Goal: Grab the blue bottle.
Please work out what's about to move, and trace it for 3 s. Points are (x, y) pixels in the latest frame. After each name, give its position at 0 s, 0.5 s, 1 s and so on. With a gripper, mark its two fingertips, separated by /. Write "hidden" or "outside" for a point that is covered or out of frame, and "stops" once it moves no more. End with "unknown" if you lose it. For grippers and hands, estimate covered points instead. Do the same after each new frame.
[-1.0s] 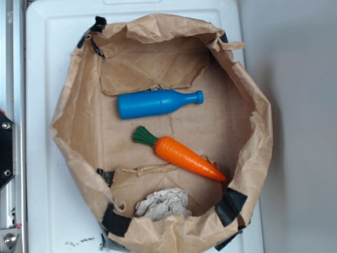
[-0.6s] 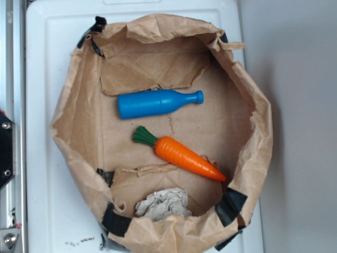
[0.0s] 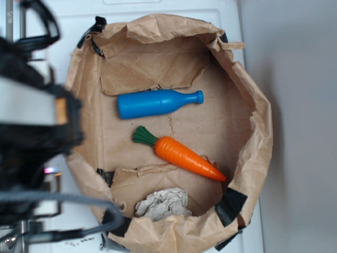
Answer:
robot gripper: (46, 71)/(52, 190) (150, 77)/(152, 155) (160, 80)/(161, 152) (152, 81)/(154, 147) (142, 84)/(143, 144) (128, 87)/(129, 144) (119, 90)/(121, 144)

